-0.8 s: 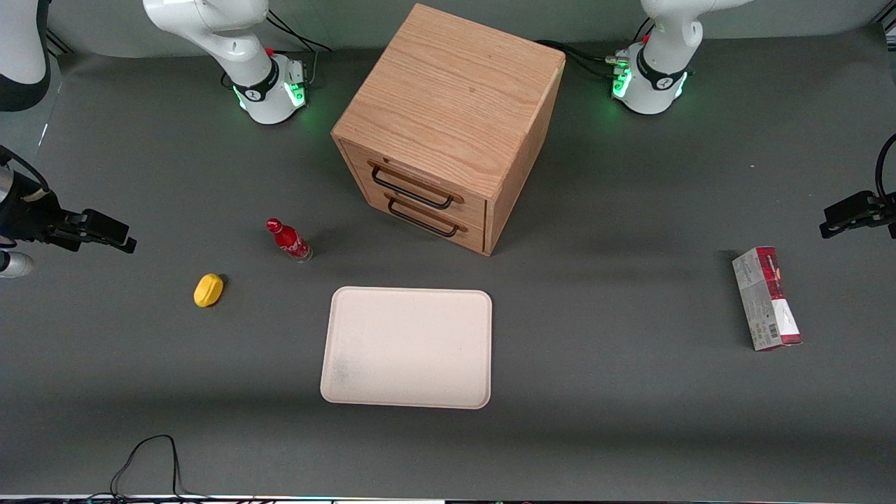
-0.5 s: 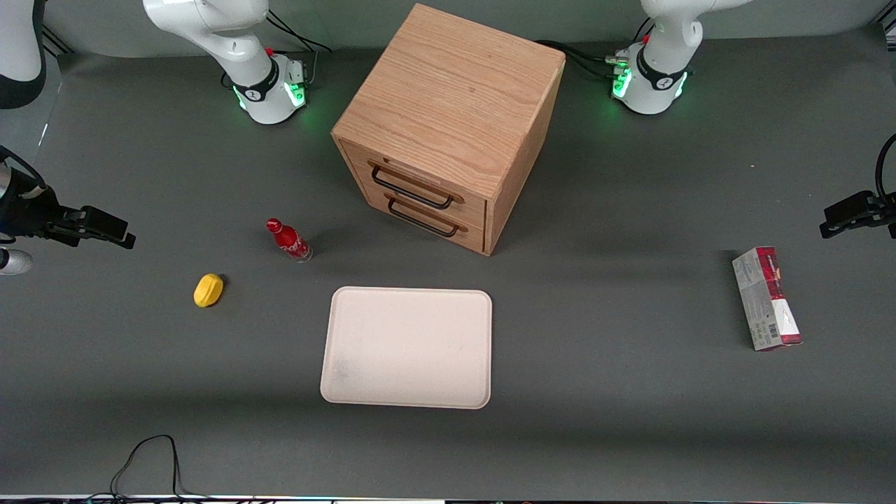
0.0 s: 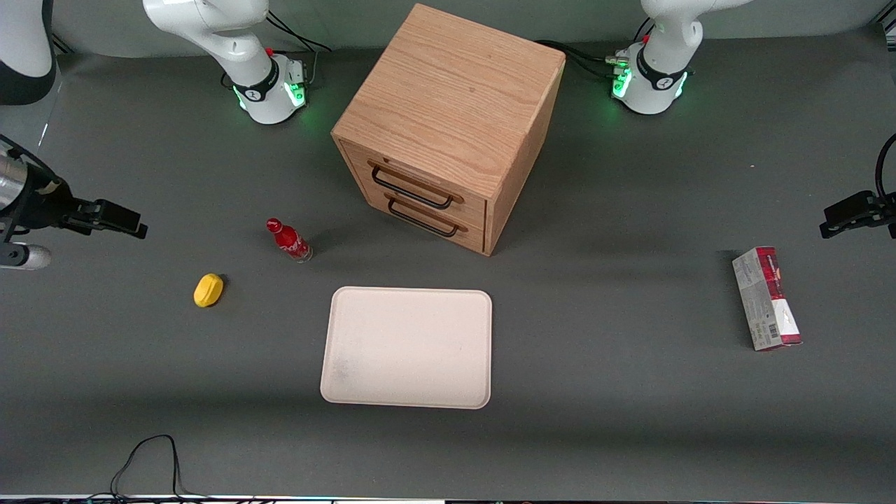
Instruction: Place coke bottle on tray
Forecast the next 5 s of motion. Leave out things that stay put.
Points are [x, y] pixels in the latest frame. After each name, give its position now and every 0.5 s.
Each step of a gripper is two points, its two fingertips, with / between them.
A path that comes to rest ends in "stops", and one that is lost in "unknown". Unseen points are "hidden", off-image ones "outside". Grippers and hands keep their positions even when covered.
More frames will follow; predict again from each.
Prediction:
red coke bottle: [291, 241] [291, 241] [291, 241] [291, 241] [291, 241] [291, 241] [291, 241] [291, 241] [274, 237] [288, 279] [303, 321]
gripper: [95, 230]/[145, 233] [165, 180]/[215, 183] [188, 168]/[234, 170] [233, 209]/[274, 210] [250, 226]/[288, 227] [256, 224]/[292, 224] [263, 226]/[287, 226] [270, 226]/[282, 226] [246, 218]/[260, 218] [210, 237]/[227, 237] [264, 317]/[280, 319]

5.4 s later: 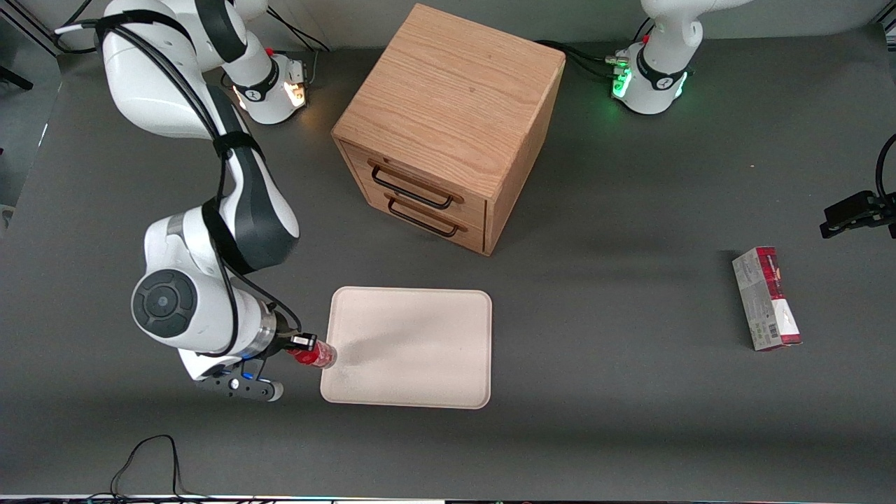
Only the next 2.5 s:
red coke bottle: [314, 353] [332, 367] stops
gripper: [292, 343]/[307, 345] [309, 357]/[322, 359] [313, 357]/[333, 361] [302, 354]/[344, 362] [274, 322]/[320, 326] [190, 252]/[236, 253]

